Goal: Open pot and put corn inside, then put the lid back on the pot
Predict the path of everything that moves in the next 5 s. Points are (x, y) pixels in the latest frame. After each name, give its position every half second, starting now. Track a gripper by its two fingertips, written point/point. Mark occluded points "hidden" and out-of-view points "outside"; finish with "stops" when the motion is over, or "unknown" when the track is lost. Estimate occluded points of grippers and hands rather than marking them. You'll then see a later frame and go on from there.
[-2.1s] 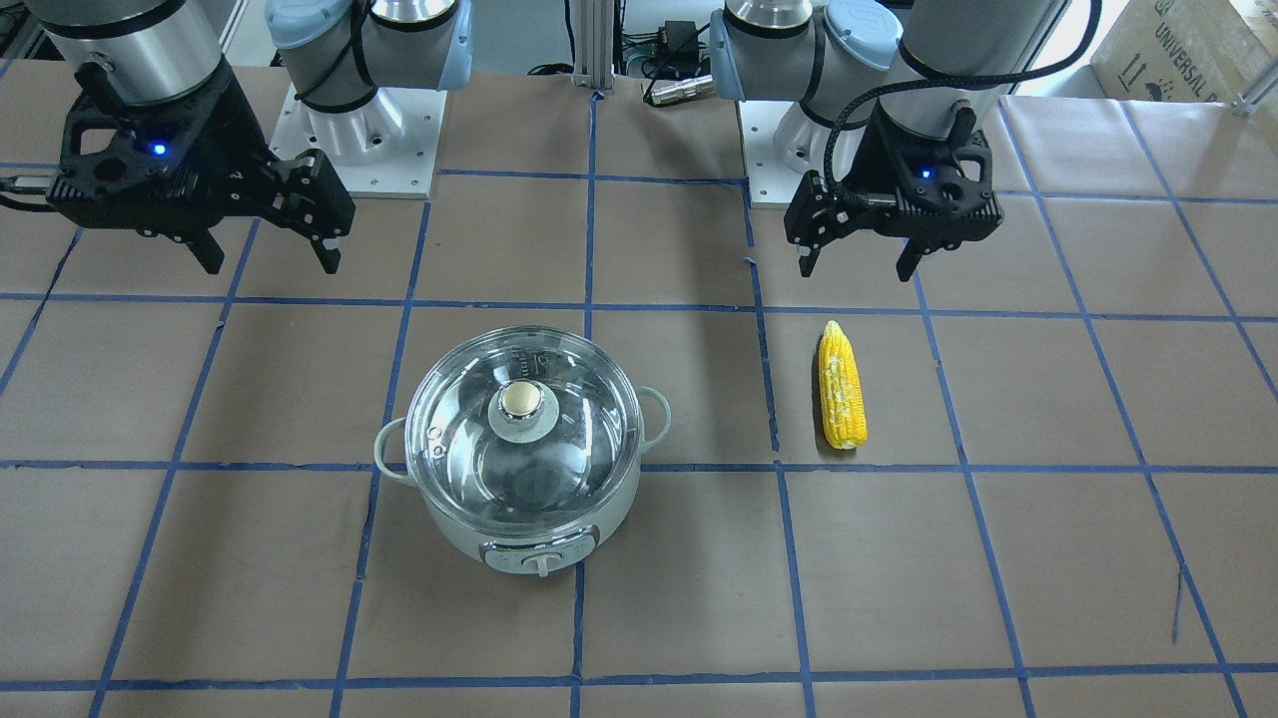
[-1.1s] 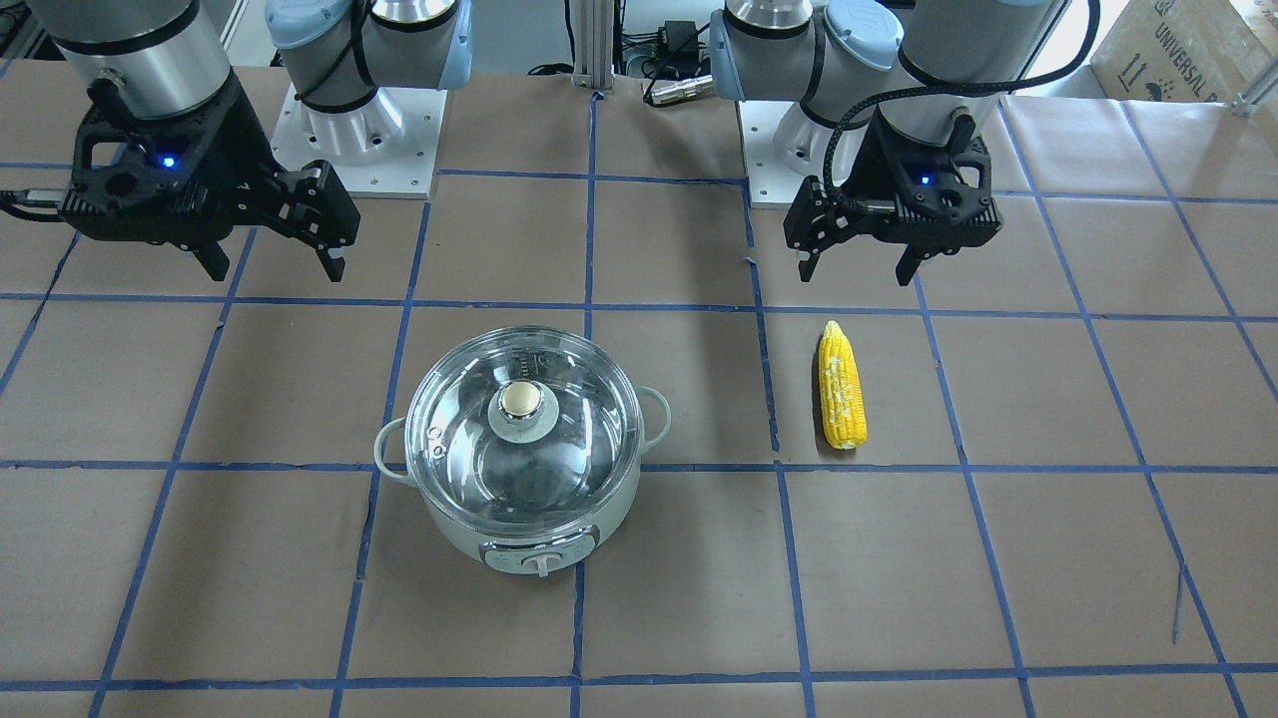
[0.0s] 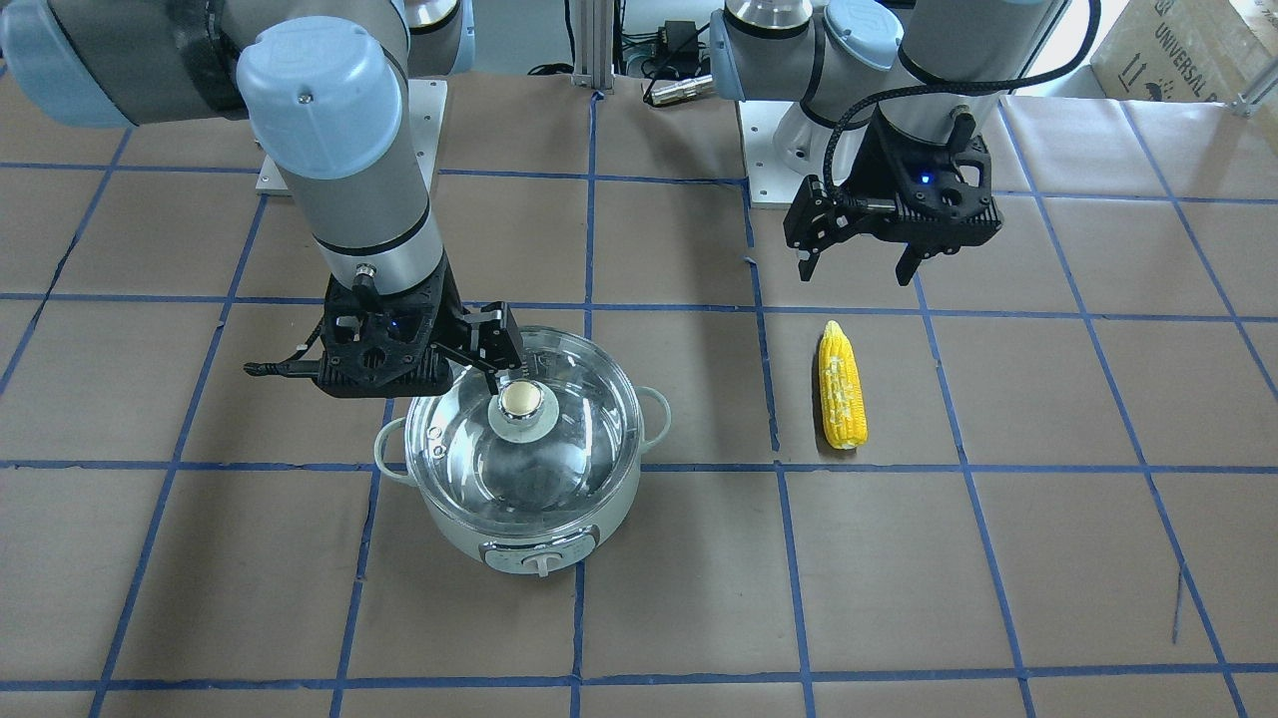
glass pot lid: (523, 423) (523, 423) (523, 423) (523, 423) (523, 423) (523, 423) (521, 423) (519, 423) (517, 423) (516, 423) (470, 415)
robot's right gripper: (492, 390)/(395, 393) (524, 409)/(431, 407) (539, 413)/(449, 407) (556, 406)/(468, 402) (555, 405)/(469, 401) (552, 409)/(471, 406) (545, 412)/(476, 409) (541, 412)/(482, 409) (537, 412)/(490, 409) (538, 412)/(490, 410) (524, 405)/(472, 402)

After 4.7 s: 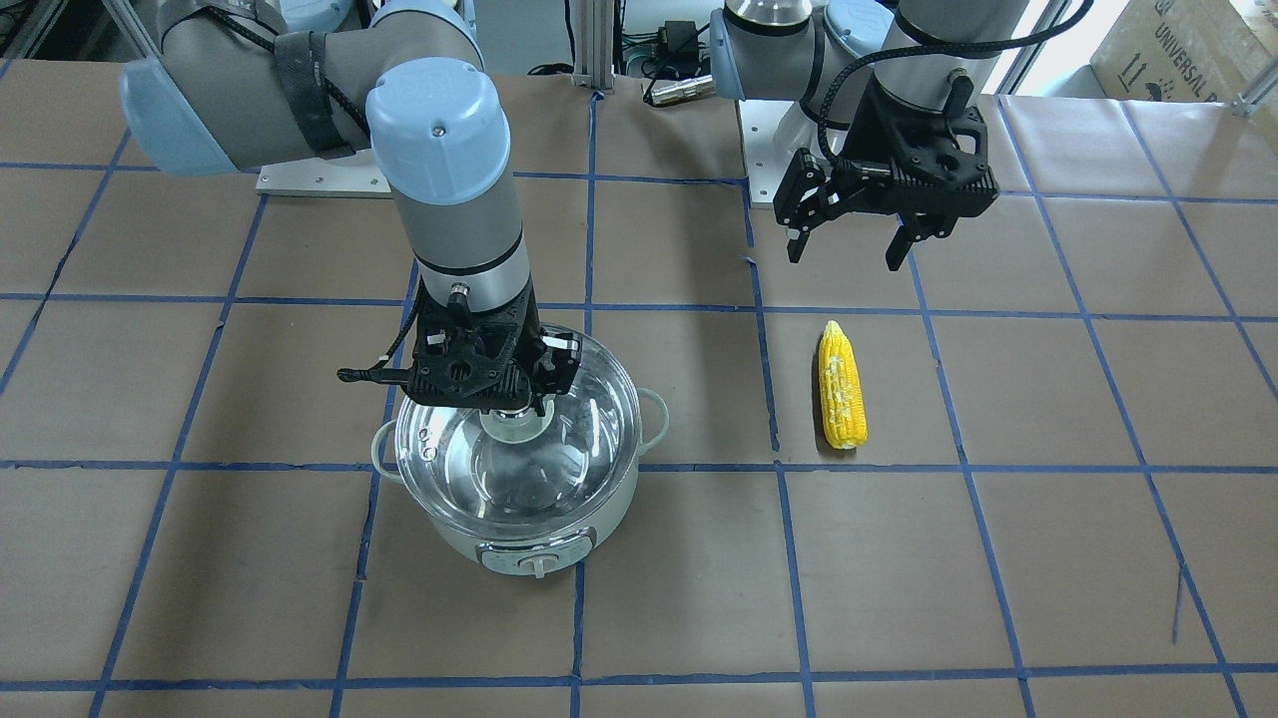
glass pot lid: (515, 423) (437, 410) (379, 383) (360, 330) (342, 282) (338, 279) stops
robot's left gripper: (885, 266)/(795, 260) (880, 267)/(791, 260) (883, 281)/(796, 273) (885, 330)/(807, 323) (892, 366)/(818, 356) (889, 403)/(817, 393) (884, 407)/(815, 395) (873, 405)/(806, 393) (865, 405)/(804, 395) (853, 409)/(824, 405) (866, 385)/(851, 385)
robot's right gripper: (537, 411)/(488, 409) (496, 402)/(442, 400) (384, 346)/(323, 345) (365, 280)/(304, 279) (362, 251)/(304, 249) (359, 246)/(300, 244) stops

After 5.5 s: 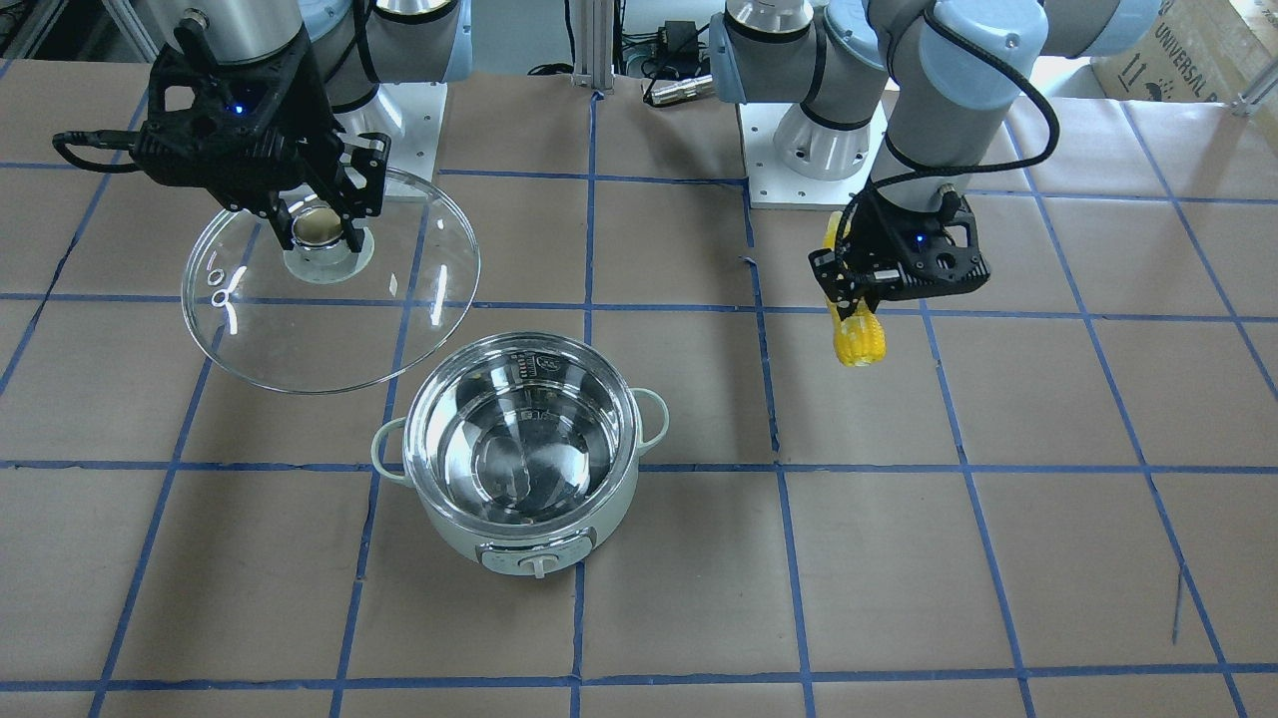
yellow corn cob: (851, 293) (749, 296) (633, 330) (573, 380) (537, 415) (535, 426) (533, 438) (539, 445) stops
robot's left gripper: (862, 317)/(845, 319) (764, 309)/(748, 312) (650, 348)/(633, 352) (560, 403)/(541, 408) (530, 429)/(512, 433) (533, 435)/(515, 440) (532, 447)/(514, 451) (539, 460)/(521, 464) (571, 457)/(509, 471) (590, 450)/(504, 468) (712, 460)/(619, 465)

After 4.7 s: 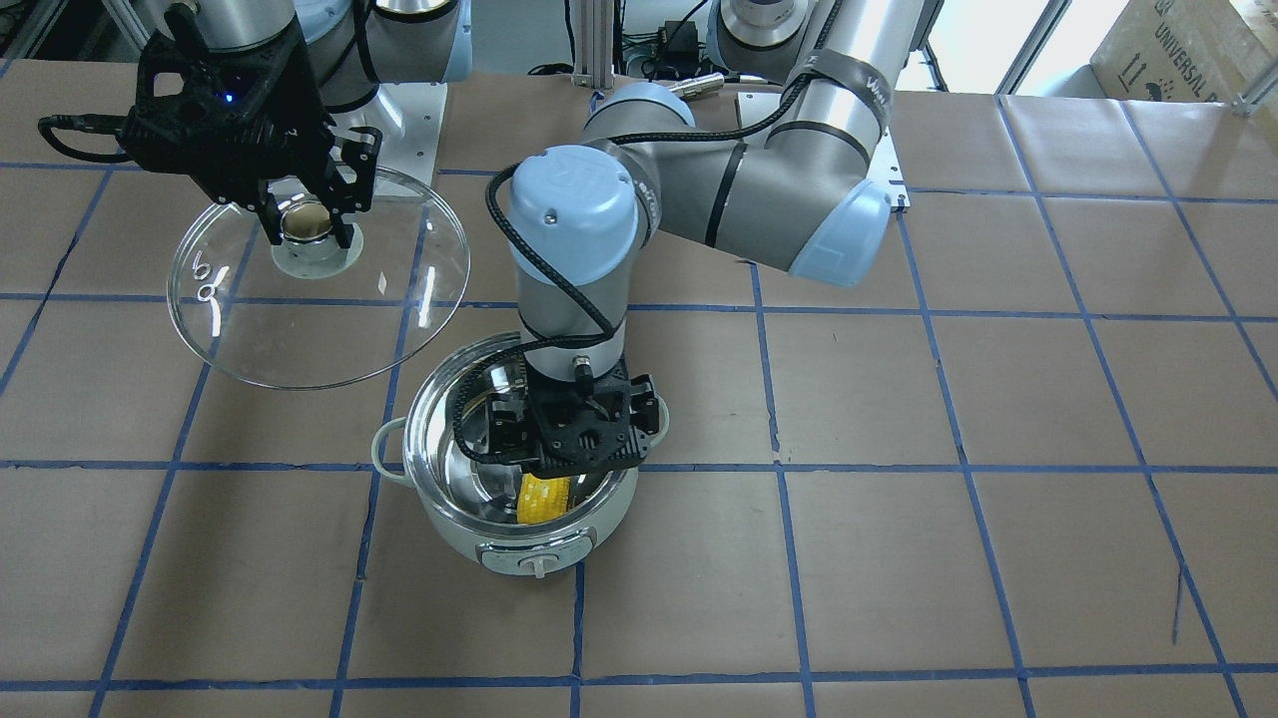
glass pot lid: (317, 277) (321, 279) (332, 286) (369, 310) (423, 352) (462, 393) (501, 435) (512, 431) stops
robot's left gripper: (618, 455)/(529, 469) (814, 443)/(718, 443) (918, 393)/(826, 390) (930, 357)/(843, 355) (936, 356)/(849, 355) (935, 358)/(848, 357) (930, 360)/(843, 358) (935, 361)/(847, 360) (936, 351)/(846, 349) (935, 321)/(843, 318) (935, 314)/(843, 311)
robot's right gripper: (343, 244)/(282, 241) (345, 246)/(285, 242) (354, 247)/(294, 244) (374, 271)/(315, 268) (460, 326)/(404, 322) (488, 381)/(435, 377) (528, 420)/(477, 418) (538, 418)/(489, 416) stops

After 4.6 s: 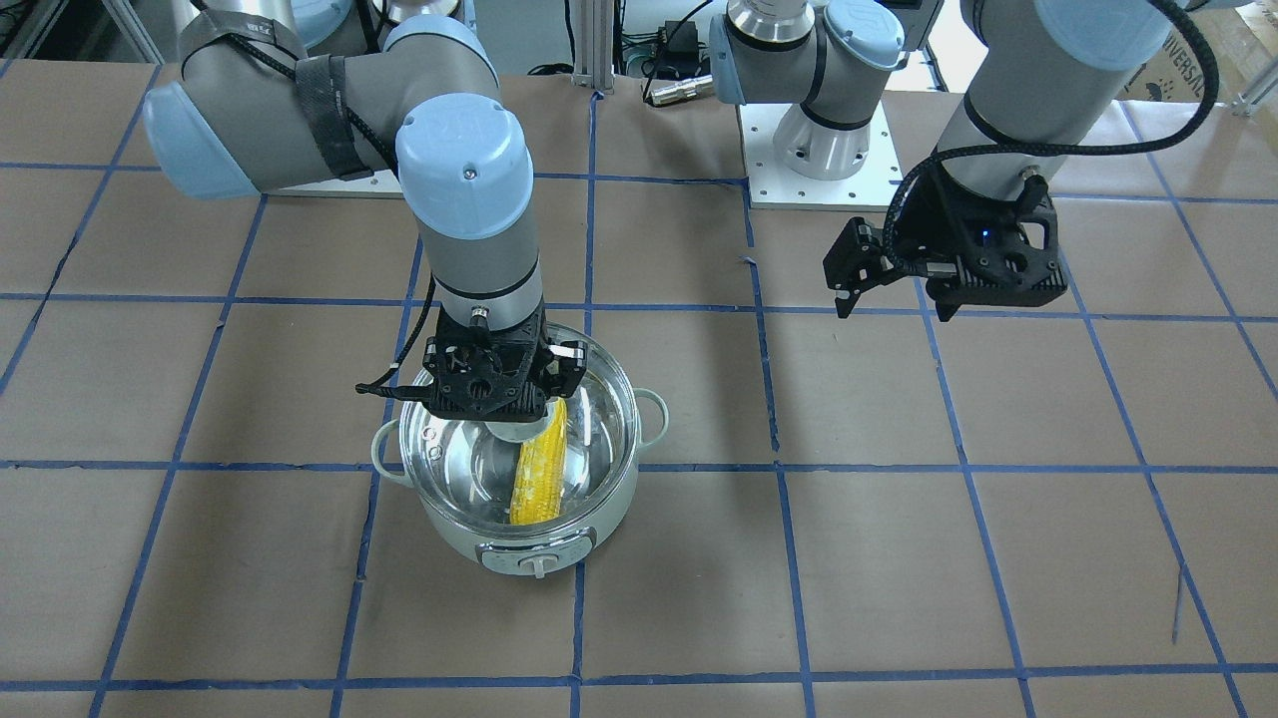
robot's left gripper: (935, 317)/(844, 315) (934, 315)/(843, 312) (932, 314)/(841, 311) (933, 298)/(840, 294) (923, 296)/(831, 290) (918, 288)/(824, 281) stops
robot's right gripper: (540, 411)/(492, 409) (539, 411)/(492, 409) (539, 412)/(492, 410) (539, 414)/(492, 412) (544, 419)/(482, 417) (534, 423)/(439, 418) (412, 375)/(306, 363) (323, 264)/(219, 249) (305, 247)/(199, 235) (298, 256)/(192, 244) (311, 249)/(211, 236)

